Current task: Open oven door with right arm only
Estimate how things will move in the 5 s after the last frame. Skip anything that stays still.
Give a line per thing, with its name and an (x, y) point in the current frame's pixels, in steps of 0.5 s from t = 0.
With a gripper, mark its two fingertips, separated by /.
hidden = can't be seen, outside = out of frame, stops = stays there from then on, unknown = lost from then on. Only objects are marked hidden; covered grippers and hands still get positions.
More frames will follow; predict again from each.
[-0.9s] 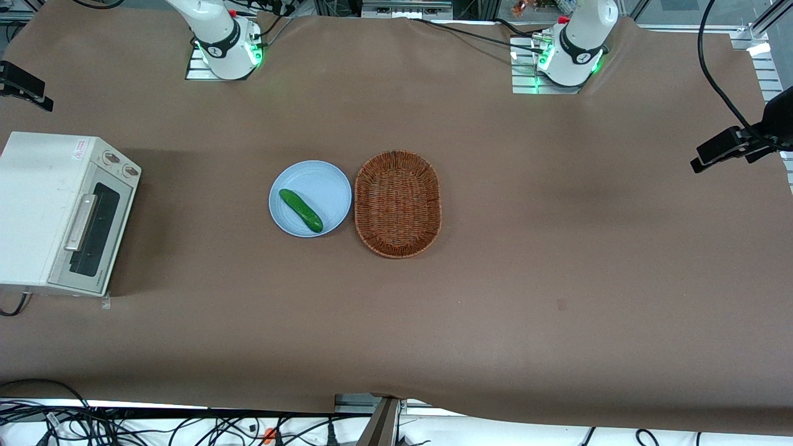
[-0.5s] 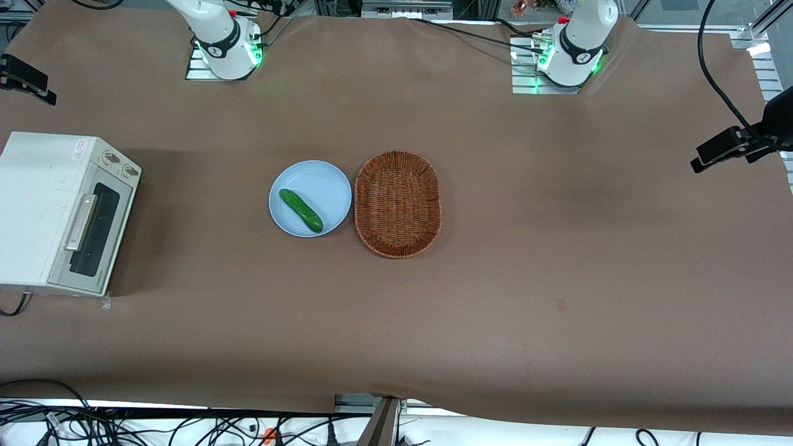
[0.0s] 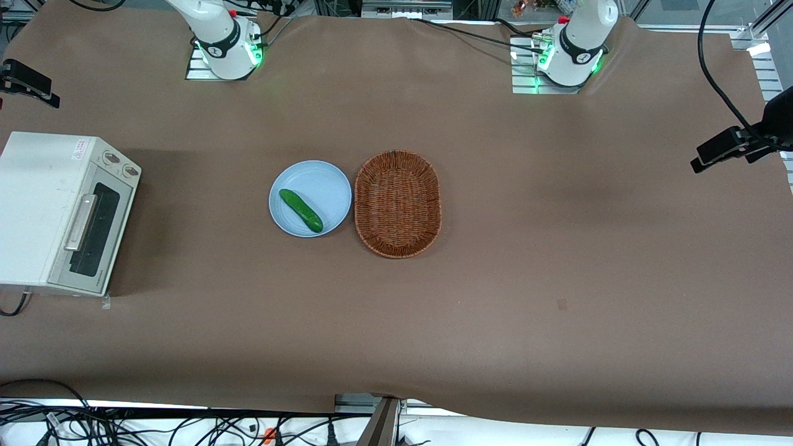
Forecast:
toaster oven door: (94, 230) (94, 230) (94, 230) (94, 230) (94, 230) (94, 230) (94, 230) (94, 230) (94, 230) (97, 230) (113, 232)
left gripper: (58, 107)/(59, 98) (59, 107)/(61, 98) (49, 104)/(52, 96) (53, 96)/(30, 98) (44, 105)/(33, 100) (33, 125)/(23, 121) (54, 172)/(54, 170) (75, 219)/(86, 220) (77, 223)/(87, 224) (83, 222)/(93, 223) (113, 224)/(123, 225)

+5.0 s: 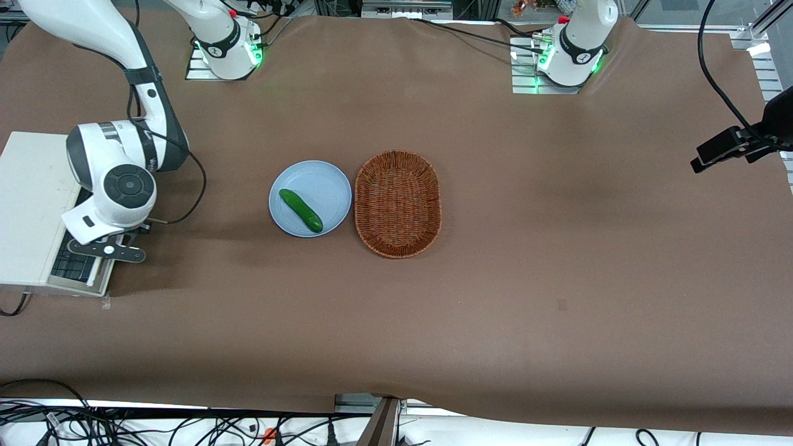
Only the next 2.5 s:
toaster oven door: (114, 232) (138, 238) (148, 241) stops
left gripper: (115, 224)/(125, 225) (161, 234)/(170, 235) (172, 239)/(181, 240) (180, 240)/(188, 242) (171, 222)/(172, 213) (124, 166)/(128, 159)

